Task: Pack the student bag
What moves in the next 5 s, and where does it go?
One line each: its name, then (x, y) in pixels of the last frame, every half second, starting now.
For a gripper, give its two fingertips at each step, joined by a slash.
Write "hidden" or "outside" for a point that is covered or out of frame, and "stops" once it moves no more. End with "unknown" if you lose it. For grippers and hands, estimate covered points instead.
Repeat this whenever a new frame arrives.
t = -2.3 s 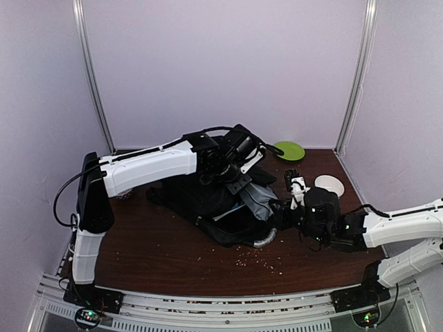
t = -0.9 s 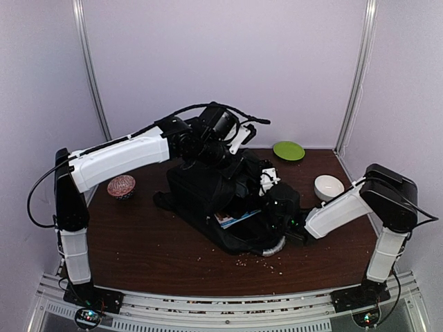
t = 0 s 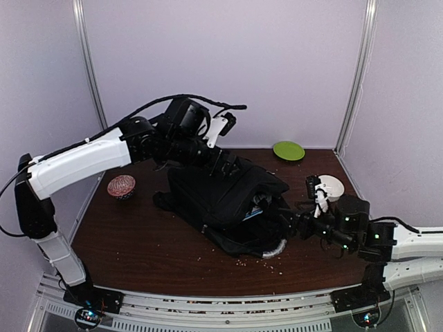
black backpack: (226, 203) (226, 202) (227, 201) (227, 197) (227, 192) stops
robot's left gripper: (216, 156)/(241, 170) (178, 164)/(200, 165) (187, 170)/(197, 169) (186, 174)/(186, 174) (189, 195)/(189, 195) (166, 196)/(182, 190) (170, 208)/(185, 202) (164, 210)/(178, 205) (163, 213)/(177, 208) stops
robot's right gripper: (277, 212)/(295, 204) (282, 188)/(295, 199) (271, 194)/(281, 202) (271, 189)/(271, 189) (265, 173)/(271, 173) (274, 151)/(292, 153) (235, 218)/(247, 215) (215, 226)/(225, 226) (219, 230)/(231, 231) (226, 225)/(233, 226) (245, 225)/(252, 225)

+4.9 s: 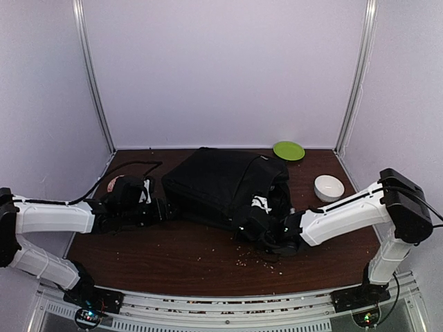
black backpack: (227, 192) (227, 192) (227, 192) (227, 192) (227, 192) (220, 190) (215, 189) (214, 191) stops
robot's left gripper: (164, 214)/(178, 209) (170, 213)/(183, 208) (169, 205)/(182, 195) (157, 179)/(177, 169) (167, 179)/(173, 176) (164, 184)/(164, 184) (158, 196)/(159, 196) (154, 194)/(155, 194) (154, 177)/(176, 175) (219, 167)/(243, 177) (247, 178)/(269, 196)
robot's right gripper: (238, 224)/(244, 225) (230, 228)/(241, 227) (250, 208)/(267, 214) (273, 185)/(288, 198) (263, 185)/(277, 196) (263, 177)/(264, 177) (258, 179)/(269, 180) (282, 183)/(297, 188) (277, 178)/(289, 187) (293, 183)/(303, 194) (310, 186)/(320, 197)

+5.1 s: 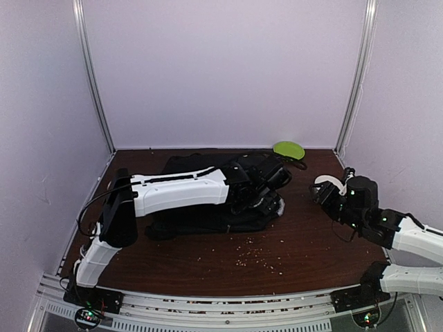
robot's left gripper: (247, 179)/(269, 198) (257, 189)/(265, 196) (251, 176)/(252, 177) (241, 183)/(264, 190) (168, 190)/(193, 193) (147, 200)/(171, 201) (141, 203)/(165, 205) (143, 204)/(167, 205) (143, 205)/(167, 206) (145, 206)/(169, 207) (153, 212)/(177, 212)
robot's right gripper: (311, 186)/(321, 197) (310, 191)/(320, 202) (298, 192)/(308, 202) (295, 186)/(304, 195) (255, 228)/(267, 228) (220, 229)/(233, 229) (224, 227)/(234, 228) (223, 226)/(233, 227) (225, 226)/(228, 226) (229, 228)/(230, 228) (242, 229)/(242, 229)

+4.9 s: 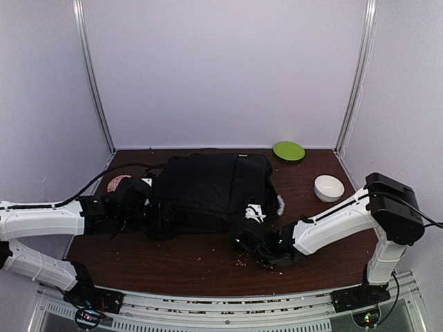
black backpack: (213, 194) (214, 194) (216, 194) (225, 189) (231, 187) (231, 187) (231, 187) (231, 187) (231, 187) stops
robot's left gripper: (152, 210)/(175, 211) (160, 216)/(183, 215) (167, 216)/(189, 214) (180, 198)/(200, 194) (186, 209)/(206, 200) (213, 216)/(232, 202) (227, 218)/(243, 204) (233, 214)/(237, 210) (231, 213)/(232, 213) (222, 215)/(222, 214) (219, 215)/(219, 215)
robot's right gripper: (239, 229)/(239, 229) (257, 227)/(257, 227) (268, 226)/(268, 226) (263, 228)/(264, 228) (257, 228)/(258, 228) (255, 229)/(255, 229) (252, 229)/(253, 229) (251, 230)/(252, 230) (259, 229)/(259, 229) (262, 232)/(262, 232) (237, 241)/(249, 238)

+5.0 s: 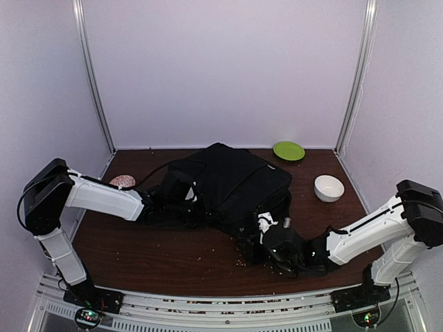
black backpack: (229, 190) (229, 190) (229, 190) (229, 190) (229, 190) (229, 191) (227, 193) (221, 199) (215, 201) (209, 204) (222, 190)
robot's left gripper: (219, 215)/(219, 215) (219, 215)/(219, 215) (219, 215)/(219, 215) (218, 215)/(218, 215) (218, 215)/(218, 215) (216, 217)/(216, 217) (207, 221)/(208, 221) (194, 226)/(194, 226) (165, 223)/(165, 223) (166, 220)/(166, 220) (183, 190)/(186, 190)
robot's right gripper: (237, 241)/(249, 238) (237, 234)/(245, 232) (239, 234)/(247, 233) (241, 233)/(241, 233) (252, 234)/(252, 234) (269, 227)/(269, 227) (278, 219)/(278, 219) (250, 228)/(263, 227) (260, 198)/(276, 200) (250, 204)/(252, 205) (241, 210)/(244, 211)

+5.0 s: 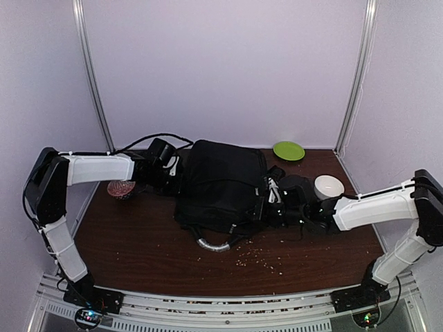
robot's left gripper: (183, 192)/(184, 192) (148, 185)/(172, 182) (139, 212)/(162, 206) (136, 216)/(158, 209) (148, 209)/(171, 200) (158, 209)/(177, 197) (157, 195)/(176, 184) (171, 193)/(175, 191) (177, 202)/(178, 201) (184, 210)/(184, 210) (188, 209)/(189, 209)
robot's right gripper: (243, 211)/(243, 212) (260, 198)/(274, 204) (255, 203)/(260, 207) (228, 199)/(239, 208) (255, 207)/(267, 214) (245, 210)/(252, 217) (229, 221)/(242, 224) (231, 218)/(246, 222) (260, 193)/(273, 201) (245, 188)/(259, 193) (233, 234)/(250, 231)

